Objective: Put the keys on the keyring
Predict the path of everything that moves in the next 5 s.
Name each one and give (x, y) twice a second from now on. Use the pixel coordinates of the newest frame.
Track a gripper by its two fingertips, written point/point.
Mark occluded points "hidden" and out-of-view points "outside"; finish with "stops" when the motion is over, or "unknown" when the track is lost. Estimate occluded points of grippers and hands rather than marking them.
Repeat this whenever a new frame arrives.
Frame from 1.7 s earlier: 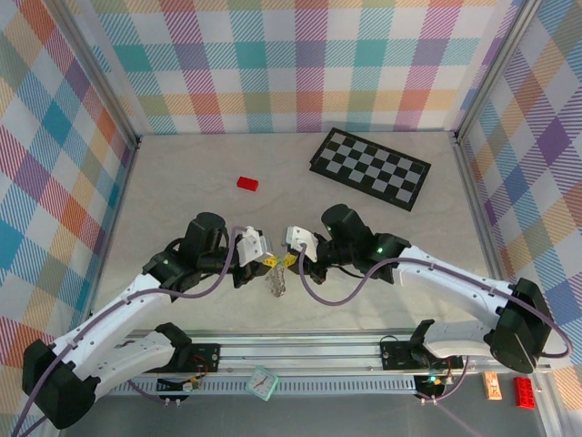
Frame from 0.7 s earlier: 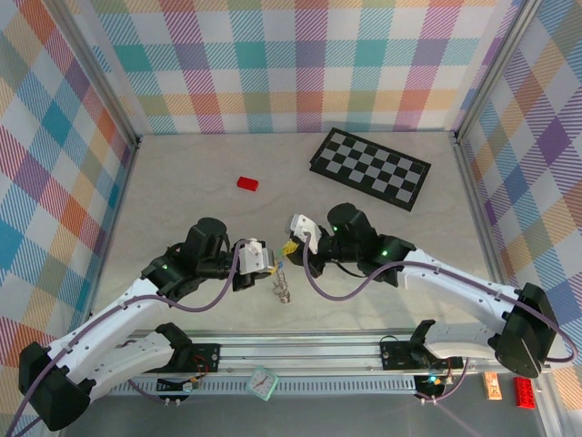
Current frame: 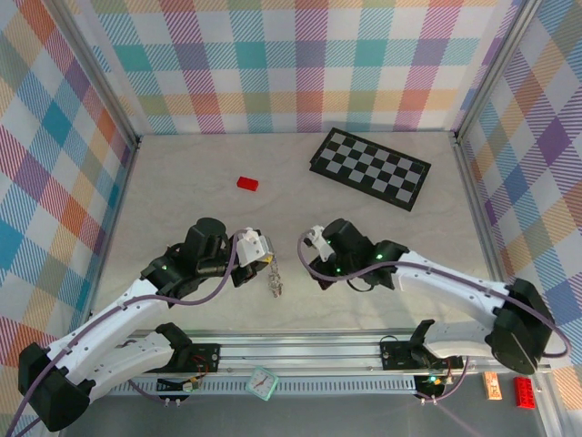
robot's right gripper: (310, 269)/(310, 269) (326, 282)/(326, 282) (319, 281)/(325, 280) (318, 278)/(328, 281) (317, 278)/(325, 285) (319, 282)/(322, 285) (319, 280)/(319, 280) (315, 274)/(318, 276) stops

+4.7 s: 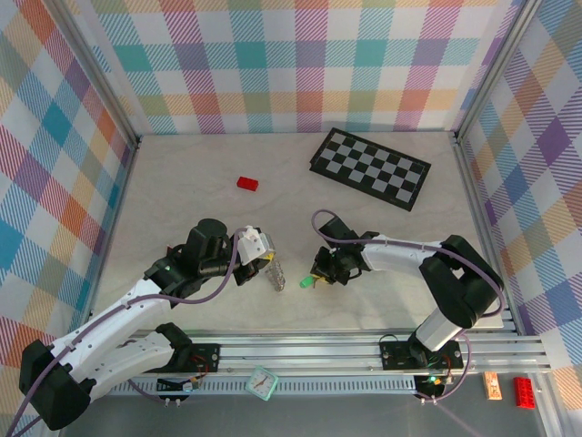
metal keyring holder with rings: (274, 263) (274, 263) (274, 263) (274, 263) (274, 263) (274, 263) (276, 268) (278, 271) (279, 272) stops
key with green tag: (309, 281) (309, 281) (309, 280) (309, 280) (309, 279) (309, 252) (306, 249) (300, 253) (294, 256) (288, 260) (285, 262)
robot's left gripper: (272, 254)/(272, 254) (272, 254)/(272, 254) (272, 254)/(272, 254) (272, 254)/(272, 254) (272, 254)/(272, 254) (273, 255)/(273, 255) (275, 259)/(275, 259) (278, 263)/(278, 263) stops
robot's right gripper: (314, 275)/(318, 277) (316, 275)/(317, 275) (316, 274)/(316, 274) (315, 274)/(316, 275) (315, 274)/(315, 274) (315, 247)/(315, 247) (307, 247)/(307, 247) (293, 258)/(293, 258) (287, 263)/(287, 263) stops

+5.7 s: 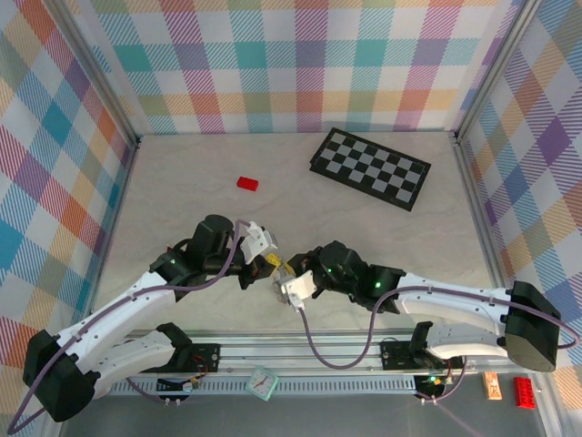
robot's right gripper: (286, 265)/(286, 265) (293, 265)/(293, 265) (298, 266)/(298, 265) (292, 267)/(292, 267) (289, 268)/(289, 267) stops

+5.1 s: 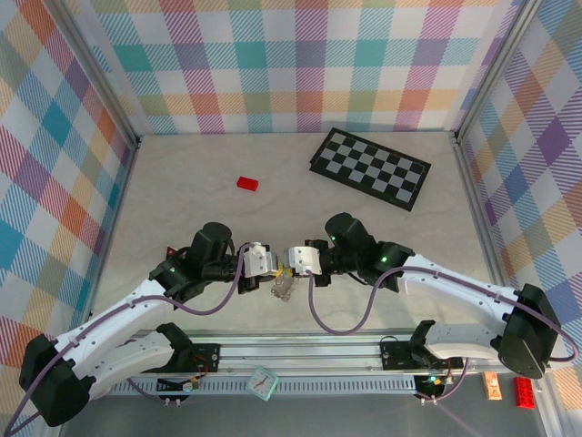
metal keyring holder with rings: (285, 276) (286, 276) (286, 274) (286, 272) (290, 275) (293, 277) stops
key with green tag: (287, 272) (287, 272) hidden hidden (296, 266) stops
robot's left gripper: (282, 270)/(282, 270) (282, 269)/(282, 270) (281, 270)/(281, 270) (281, 261)/(281, 262) (286, 263)/(286, 263) (289, 266)/(289, 266) (288, 266)/(288, 266) (285, 261)/(287, 270) (288, 271)/(288, 274) (291, 270)/(291, 270) (293, 271)/(293, 272)
robot's right gripper: (286, 270)/(286, 269) (286, 270)/(286, 270) (286, 274)/(286, 274) (284, 279)/(283, 272) (300, 273)/(301, 264) (292, 269)/(293, 263) (289, 269)/(289, 268) (295, 271)/(295, 270) (291, 271)/(291, 271) (297, 270)/(297, 263) (292, 268)/(292, 268)

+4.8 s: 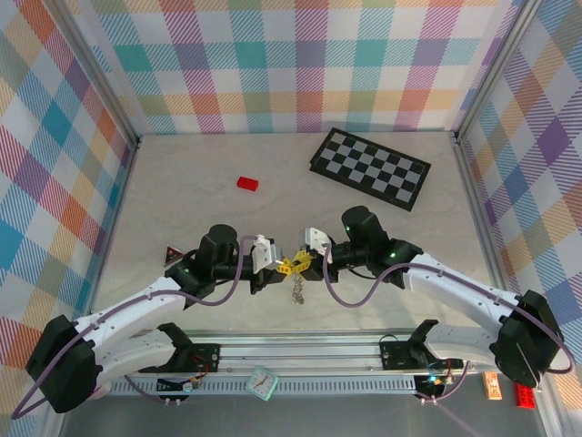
key with green tag: (299, 267) (298, 267) (297, 268) (299, 269) (301, 269) (302, 272) stops
robot's right gripper: (293, 270)/(294, 264) (294, 268)/(294, 268) (292, 269)/(292, 269) (292, 271)/(292, 271) (301, 269)/(301, 260) (303, 275)/(304, 265) (303, 271)/(303, 271) (304, 273)/(306, 264) (296, 270)/(297, 265) stops

